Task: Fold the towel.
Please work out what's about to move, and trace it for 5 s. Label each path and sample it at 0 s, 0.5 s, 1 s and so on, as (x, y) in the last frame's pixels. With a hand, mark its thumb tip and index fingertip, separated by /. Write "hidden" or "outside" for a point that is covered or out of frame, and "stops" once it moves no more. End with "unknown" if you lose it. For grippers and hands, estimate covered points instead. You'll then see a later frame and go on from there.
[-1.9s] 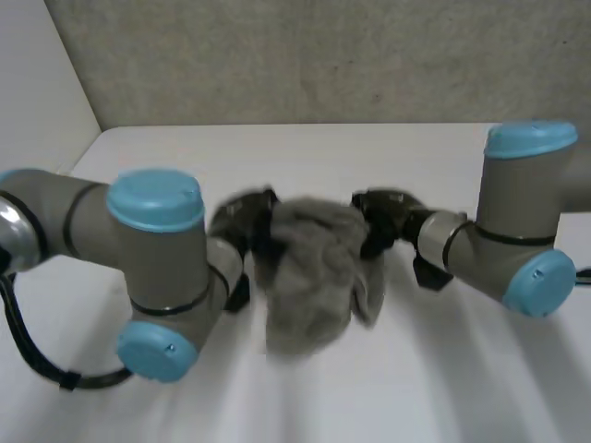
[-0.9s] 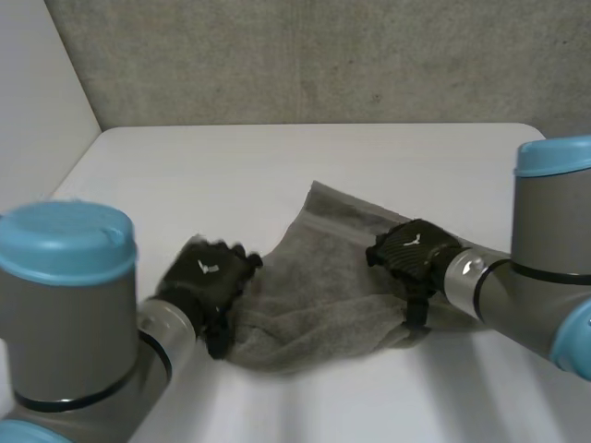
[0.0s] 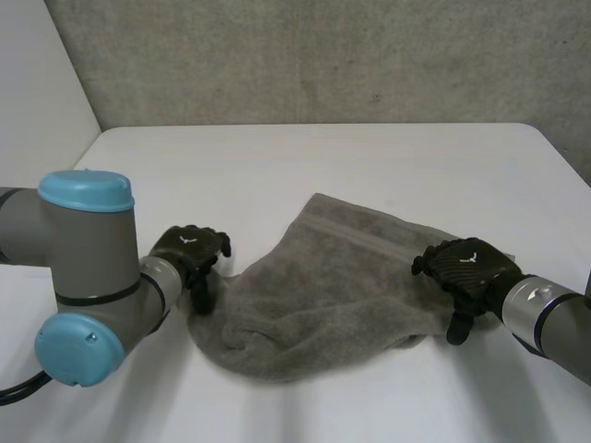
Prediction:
gray towel: (338, 291) (336, 291) (332, 275) (331, 295) (329, 315) (327, 313) (325, 305) (324, 304) (330, 298) (336, 292) (327, 244)
left robot hand: (203, 310)/(227, 254) (189, 301)/(207, 275) (183, 220)/(192, 205) (175, 207)/(184, 192) (167, 195)/(177, 179) (155, 152)/(167, 135) (150, 133)/(163, 116) (151, 144)/(164, 127) (152, 155)/(164, 140) (153, 167)/(165, 153) (156, 162)/(165, 147)
right robot hand: (454, 341)/(415, 270) (451, 345)/(411, 276) (431, 316)/(400, 288) (430, 353)/(377, 305) (430, 390)/(354, 323) (417, 340)/(369, 281) (419, 317)/(392, 267) (433, 338)/(404, 286) (440, 311)/(413, 269) (448, 285)/(422, 251) (453, 190)/(436, 165)

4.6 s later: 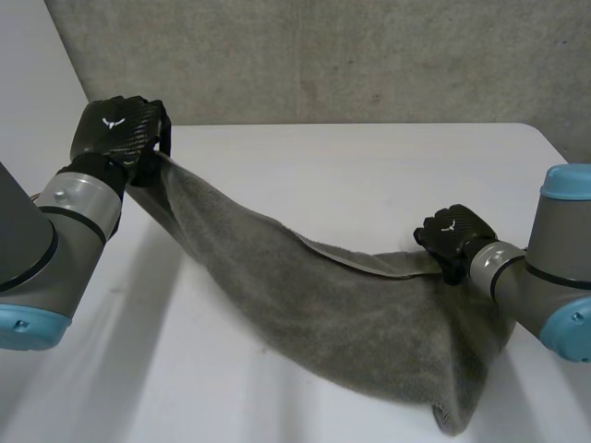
gray towel: (337, 291) (325, 232) (319, 218) (315, 215) (310, 213) (308, 218) (314, 251) (314, 266) (310, 269) (307, 272) (307, 266)
left robot hand: (153, 170)/(165, 156) (157, 161)/(165, 145) (155, 198)/(164, 180) (151, 246)/(162, 227) (118, 212)/(129, 193) (98, 188)/(110, 169) (129, 207)/(142, 191) (134, 223)/(148, 208) (121, 239)/(137, 222) (108, 254)/(126, 237) (116, 249)/(135, 213)
right robot hand: (450, 280)/(424, 247) (454, 168)/(438, 145) (453, 207)/(436, 184) (452, 283)/(430, 258) (503, 231)/(487, 210) (539, 190)/(525, 173) (507, 193)/(490, 175) (500, 209)/(481, 189) (509, 234)/(488, 211) (518, 259)/(495, 234) (514, 258)/(492, 218)

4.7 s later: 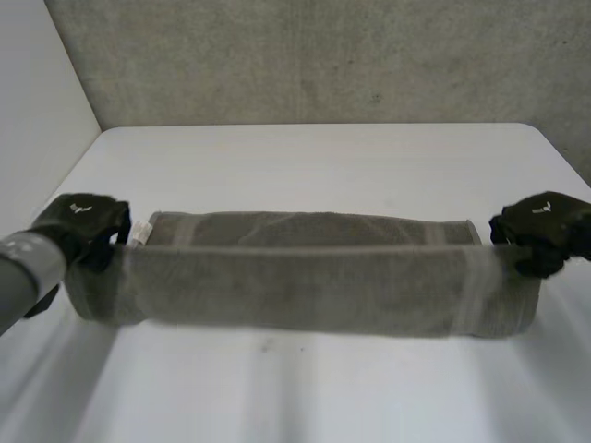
gray towel: (306, 273) (308, 261) (311, 248) (337, 253) (358, 258) (357, 261) (356, 264) (359, 264) (345, 266) (322, 271) (324, 273)
left robot hand: (103, 260)/(122, 243) (124, 241)/(144, 192) (145, 221)/(165, 142) (155, 244)/(166, 160) (163, 261)/(168, 174) (168, 262)/(173, 174) (172, 263)/(178, 174) (229, 276)/(245, 190) (236, 274)/(252, 185) (226, 252)/(233, 159) (277, 250)/(284, 162)
right robot hand: (522, 269)/(498, 243) (509, 251)/(488, 202) (497, 233)/(477, 161) (530, 256)/(511, 207) (531, 277)/(511, 244) (405, 286)/(379, 249) (279, 294)/(248, 253) (390, 290)/(373, 256) (386, 299)/(366, 266) (312, 298)/(278, 243) (369, 264)/(342, 186)

